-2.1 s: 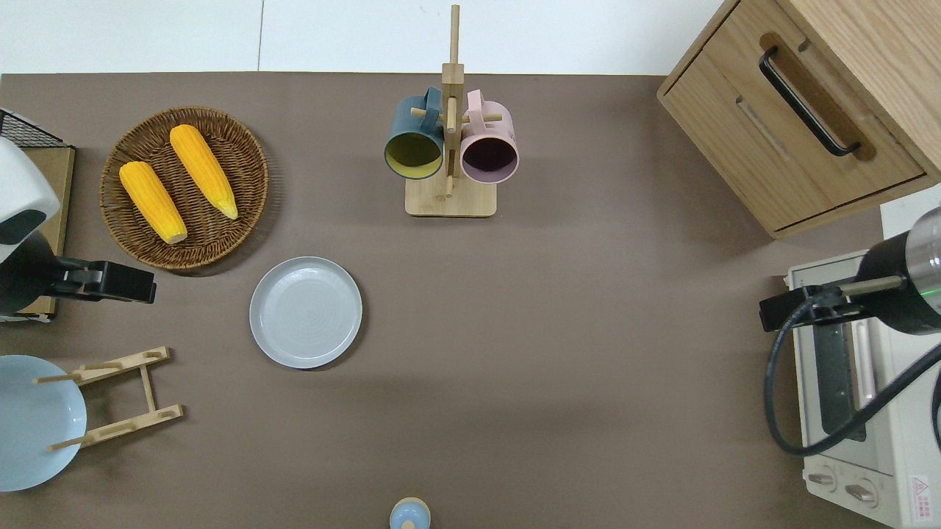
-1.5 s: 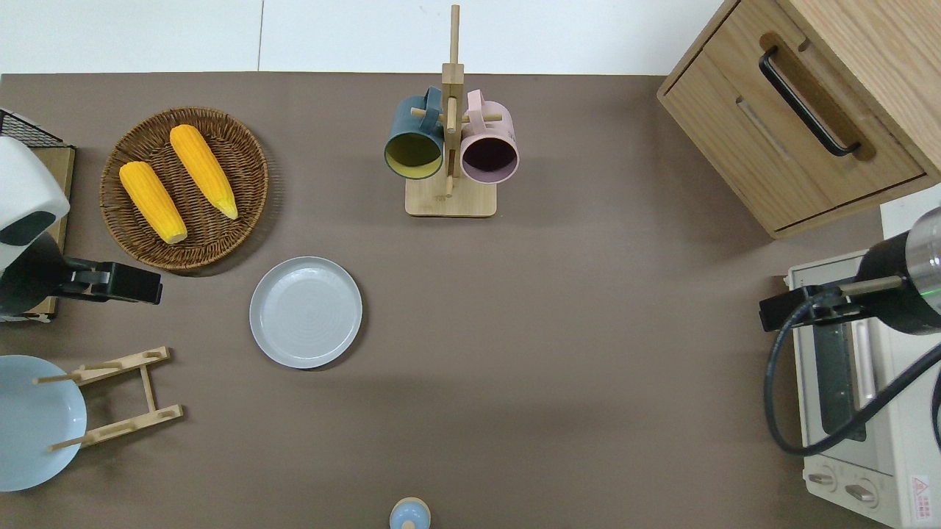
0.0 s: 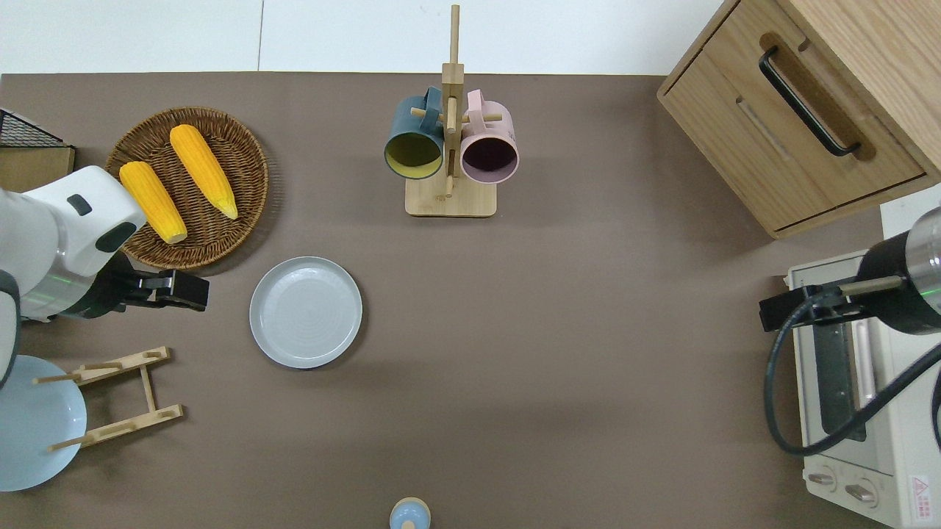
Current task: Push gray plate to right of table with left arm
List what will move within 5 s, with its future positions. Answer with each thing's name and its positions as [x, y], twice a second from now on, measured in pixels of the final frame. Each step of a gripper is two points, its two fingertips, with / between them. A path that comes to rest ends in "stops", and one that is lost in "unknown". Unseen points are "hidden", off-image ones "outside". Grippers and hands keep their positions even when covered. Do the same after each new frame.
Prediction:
robot's left gripper: [199, 304]/[125, 305] [220, 301]/[152, 303] [236, 305]/[173, 307] [250, 310]/[191, 311] [264, 319]/[210, 321] [272, 318]/[219, 321] [276, 318]/[225, 321] [280, 317]/[230, 320] [278, 317]/[243, 319] [263, 316]/[259, 316] [262, 316]/[261, 316]

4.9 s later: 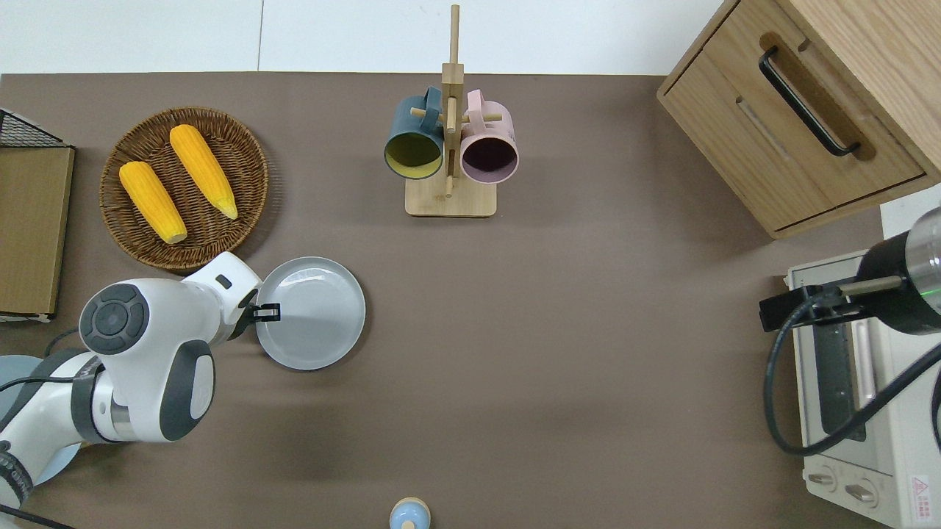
gray plate: [310, 313] [342, 313] [376, 316] [426, 324] [475, 330] [517, 337] [547, 343] [554, 344] stops
robot's left gripper: [261, 316]/[260, 316] [292, 318]/[291, 318] [326, 324]/[325, 324] [377, 334]/[376, 334] [425, 342]/[424, 342] [472, 350]/[471, 350] [498, 356]/[497, 356] [509, 355]/[496, 358] [526, 349]/[477, 363] [506, 341]/[456, 352] [456, 328]/[401, 334]

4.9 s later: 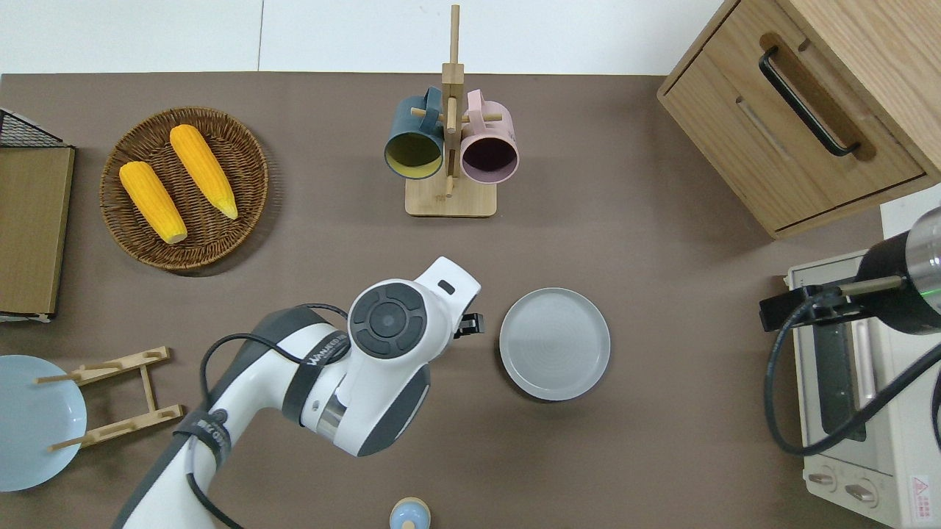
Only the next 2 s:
robot's left gripper: [463, 329]/[410, 336] [378, 321]/[319, 323] [319, 316]/[257, 316] [268, 312]/[202, 310] [195, 317]/[120, 308]

